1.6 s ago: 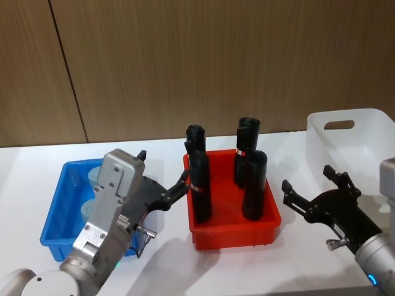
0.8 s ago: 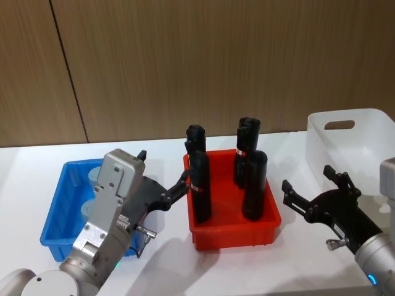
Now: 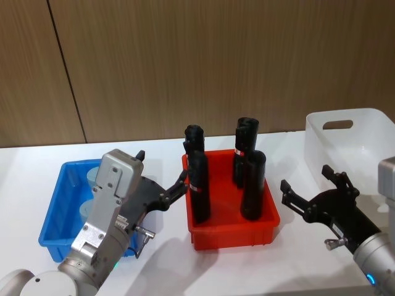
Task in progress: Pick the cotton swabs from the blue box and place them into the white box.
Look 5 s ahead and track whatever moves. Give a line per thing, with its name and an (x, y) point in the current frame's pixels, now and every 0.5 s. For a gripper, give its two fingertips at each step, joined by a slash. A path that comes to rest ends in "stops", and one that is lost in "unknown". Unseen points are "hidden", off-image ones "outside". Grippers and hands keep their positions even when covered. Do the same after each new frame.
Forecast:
cotton swab jar with blue lid: (96, 220) hidden hidden hidden (96, 220) (96, 220) (96, 220) (96, 220) (96, 220) (99, 219) (100, 211)
robot's left gripper: (142, 157)/(182, 176) (137, 158)/(177, 175) (122, 163)/(161, 176) (105, 170)/(144, 177) (83, 183)/(122, 185) (73, 196)/(112, 195) (71, 203)/(109, 202) (74, 207)/(111, 206) (80, 209)/(115, 210) (85, 211)/(115, 212) (86, 207)/(110, 208)

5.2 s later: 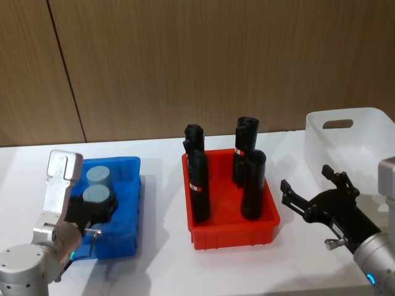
cotton swab jar with blue lid: (99, 205) (122, 184) (149, 168) (186, 167) (197, 167) (205, 168) stops
robot's left gripper: (88, 196)/(112, 199) (108, 170)/(132, 175) (143, 155)/(166, 163) (178, 152)/(199, 162) (194, 152)/(215, 163) (199, 152)/(220, 164) stops
robot's right gripper: (284, 182)/(323, 168) (284, 182)/(323, 168) (284, 182)/(323, 168) (284, 182)/(323, 168) (284, 182)/(323, 168) (282, 183)/(322, 168) (271, 188)/(309, 171) (260, 192)/(294, 173) (242, 192)/(274, 172) (228, 194)/(258, 172) (216, 196)/(245, 174)

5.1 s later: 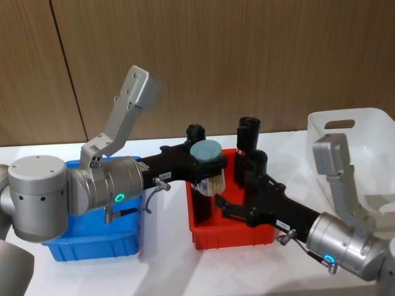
cotton swab jar with blue lid: (207, 168) (206, 168) (206, 168) (206, 168) (206, 169) (204, 169) (200, 170) (216, 167) (238, 162) (259, 158) (295, 144)
robot's right gripper: (214, 197)/(243, 174) (205, 197)/(233, 174) (202, 192)/(230, 169) (199, 189)/(227, 165) (192, 189)/(215, 168) (189, 188)/(207, 171) (185, 188)/(203, 172) (187, 187)/(205, 170) (209, 182)/(228, 168) (246, 169)/(266, 158) (281, 153)/(303, 144)

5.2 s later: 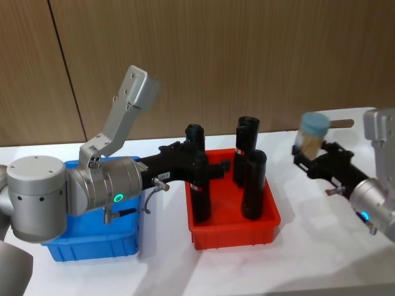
cotton swab jar with blue lid: (311, 138) (347, 132) (368, 139) (387, 189) stops
robot's left gripper: (195, 150)/(226, 167) (195, 150)/(226, 167) (195, 150)/(226, 167) (195, 150)/(226, 167) (195, 150)/(226, 167) (191, 151)/(222, 169) (173, 153)/(207, 172) (156, 155)/(193, 174) (143, 157)/(183, 176) stops
robot's right gripper: (296, 147)/(319, 140) (331, 141)/(355, 136) (352, 147)/(377, 144) (356, 150)/(393, 147) (359, 150)/outside (355, 152)/(392, 148) (336, 158)/(373, 152) (317, 166)/(354, 157) (296, 176)/(334, 164) (284, 182)/(323, 168) (284, 182)/(324, 168)

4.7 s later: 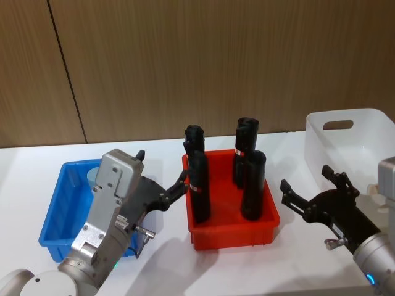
black roll of garbage bags: (254, 186) (254, 186) (254, 186) (254, 186) (254, 186) (254, 186) (254, 186) (254, 186) (254, 185) (253, 175) (269, 152)
robot's right gripper: (284, 182)/(323, 168) (284, 182)/(323, 167) (276, 181)/(313, 164) (267, 178)/(299, 161) (257, 174)/(286, 159) (247, 168)/(274, 154) (242, 166)/(268, 152) (240, 166)/(264, 154) (241, 164)/(255, 157) (241, 155)/(252, 148) (246, 129)/(256, 123)

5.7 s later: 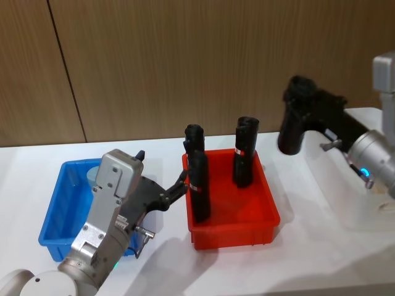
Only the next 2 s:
black roll of garbage bags: (296, 116) (328, 138) (360, 161) (378, 181) (389, 196)
robot's right gripper: (290, 91)/(303, 85) (339, 83)/(354, 78) (365, 91)/(388, 85) (362, 96)/outside (364, 96)/outside

